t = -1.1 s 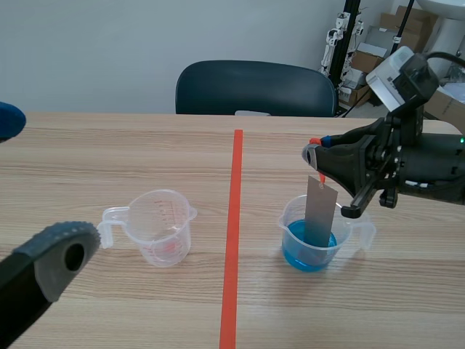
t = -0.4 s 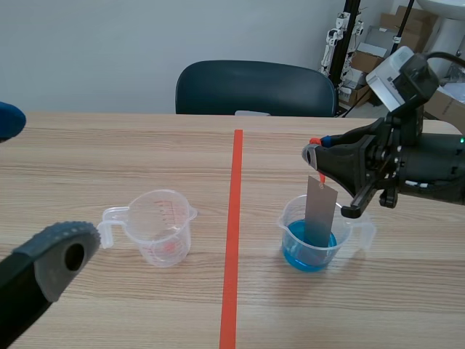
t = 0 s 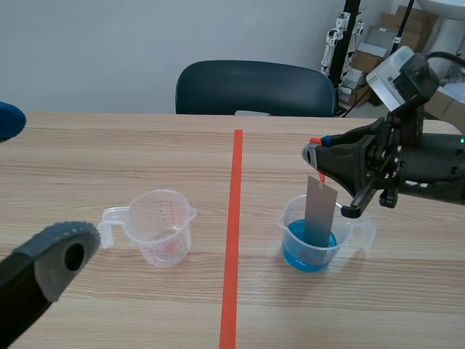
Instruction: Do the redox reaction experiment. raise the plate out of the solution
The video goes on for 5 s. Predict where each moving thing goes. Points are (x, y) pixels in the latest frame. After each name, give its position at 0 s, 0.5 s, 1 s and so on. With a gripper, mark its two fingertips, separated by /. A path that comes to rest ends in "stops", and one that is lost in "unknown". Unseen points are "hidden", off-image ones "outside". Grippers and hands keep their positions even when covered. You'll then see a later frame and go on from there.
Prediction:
metal plate with red handle: (319, 214) (316, 206) (319, 194) (323, 180) (332, 162) (343, 142) (354, 122) (370, 113) (374, 119) stops
robot's left gripper: (14, 124)/(77, 219) (15, 126)/(78, 221) (16, 129)/(79, 223) (13, 128)/(75, 216) (38, 186)/(52, 206) (100, 222)/(100, 222) (154, 219)/(154, 219) (190, 206)/(190, 206) (199, 183)/(199, 183) (226, 171)/(226, 171) (236, 191)/(236, 191)
robot's right gripper: (314, 153)/(315, 152) (315, 144)/(316, 144) (318, 135)/(319, 134) (326, 109)/(326, 108) (345, 82)/(345, 81) (351, 54)/(352, 53) (382, 12)/(382, 12) outside outside stops

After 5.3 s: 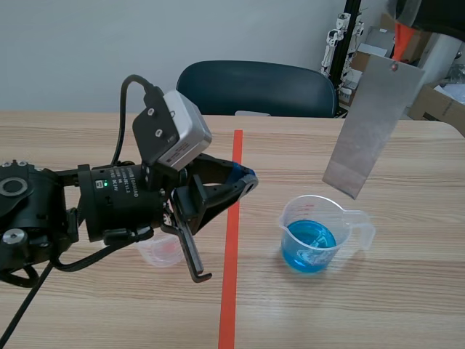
robot's left gripper: (252, 181)/(252, 181) (259, 178)/(259, 178) (278, 173)/(278, 173) (280, 185)/(280, 185) stops

